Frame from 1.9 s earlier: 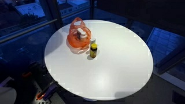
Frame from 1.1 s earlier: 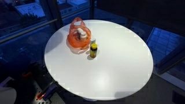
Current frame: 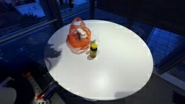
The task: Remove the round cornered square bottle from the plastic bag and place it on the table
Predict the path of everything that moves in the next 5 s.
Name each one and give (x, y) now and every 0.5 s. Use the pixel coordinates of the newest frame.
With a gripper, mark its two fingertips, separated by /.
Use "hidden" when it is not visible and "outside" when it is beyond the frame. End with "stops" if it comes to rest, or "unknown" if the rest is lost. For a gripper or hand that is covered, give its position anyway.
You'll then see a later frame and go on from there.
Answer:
gripper: (72, 8)/(63, 5) (77, 13)/(67, 10) (78, 13)/(67, 10) (81, 19)/(71, 16) (83, 25)/(73, 22) (83, 29)/(73, 26) (82, 30)/(72, 28) (83, 30)/(74, 28) (84, 31)/(74, 29) (83, 32)/(76, 30) (83, 31)/(78, 30)

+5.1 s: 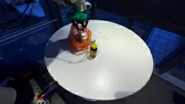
clear square bottle with white cap: (81, 33) (81, 32) (83, 27) (84, 22) (92, 22) (100, 23) (109, 30) (111, 41) (107, 46) (104, 51) (103, 52)
gripper: (83, 31)/(78, 30) (84, 29)/(79, 29) (84, 24)/(80, 24) (86, 17)/(81, 16) (94, 16)/(88, 14) (103, 18)/(98, 16) (113, 25)/(107, 23) (115, 37)/(110, 34) (111, 45)/(106, 41) (108, 48)/(103, 44) (106, 49)/(102, 45)

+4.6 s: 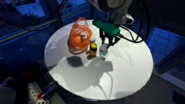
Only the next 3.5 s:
gripper: (108, 48)/(103, 45) (106, 49)/(101, 45) (106, 49)/(101, 46) (106, 50)/(101, 46) (110, 47)/(100, 40) (110, 38)/(99, 34) (101, 31)/(91, 27) (94, 19)/(83, 16)

